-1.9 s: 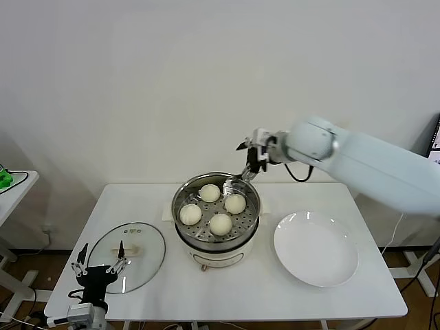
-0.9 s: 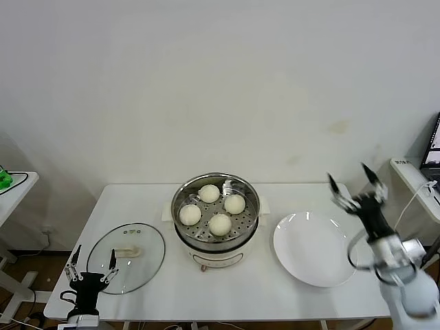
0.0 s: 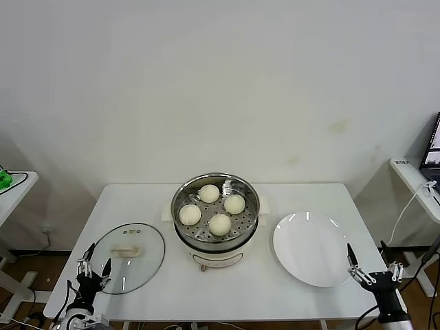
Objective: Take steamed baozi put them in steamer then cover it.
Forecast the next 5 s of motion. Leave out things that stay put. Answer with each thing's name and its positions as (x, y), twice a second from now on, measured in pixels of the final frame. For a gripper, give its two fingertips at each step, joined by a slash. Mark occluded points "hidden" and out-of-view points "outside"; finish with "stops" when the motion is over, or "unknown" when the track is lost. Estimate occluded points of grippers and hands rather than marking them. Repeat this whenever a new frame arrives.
glass lid with cream handle: (126, 258) (126, 258) (126, 258) (126, 258) (126, 258) (125, 255) (119, 247) (110, 226) (116, 206) (140, 199) (168, 198)
robot's left gripper: (94, 245)/(111, 259) (101, 240)/(115, 256) (106, 235)/(119, 251) (110, 230)/(122, 246) (114, 226)/(125, 241) (120, 230)/(124, 236) (120, 228)/(121, 229) (99, 204)/(100, 205) (107, 177)/(108, 178) (135, 169)/(136, 171) (171, 164)/(172, 166)
robot's right gripper: (377, 241)/(345, 243) (367, 245)/(336, 248) (365, 245)/(334, 248) (363, 245)/(333, 247) (363, 244)/(333, 246) (363, 242)/(333, 244) (364, 239)/(333, 242) (366, 241)/(334, 244) (361, 249)/(330, 253) (352, 255)/(322, 257) (350, 255)/(319, 258)

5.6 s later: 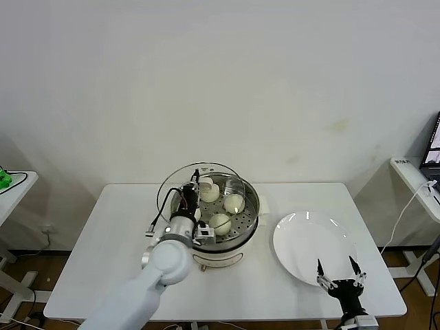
glass lid with cream handle: (201, 197) (207, 201) (214, 205) stops
robot's left gripper: (199, 170)/(200, 172) (210, 173)/(211, 175) (214, 177)/(214, 179) (215, 179)/(215, 180) (215, 180)/(215, 182) (216, 180)/(216, 182) (215, 178)/(215, 184) (209, 174)/(211, 192) (199, 182)/(204, 203) (163, 181)/(183, 202) (113, 215)/(148, 223)
robot's right gripper: (347, 256)/(316, 259) (344, 257)/(314, 260) (342, 257)/(312, 260) (340, 258)/(311, 261) (338, 258)/(308, 261) (336, 258)/(307, 261) (334, 257)/(305, 261) (333, 257)/(304, 261) (334, 258)/(305, 262) (337, 256)/(307, 260) (326, 243)/(296, 248)

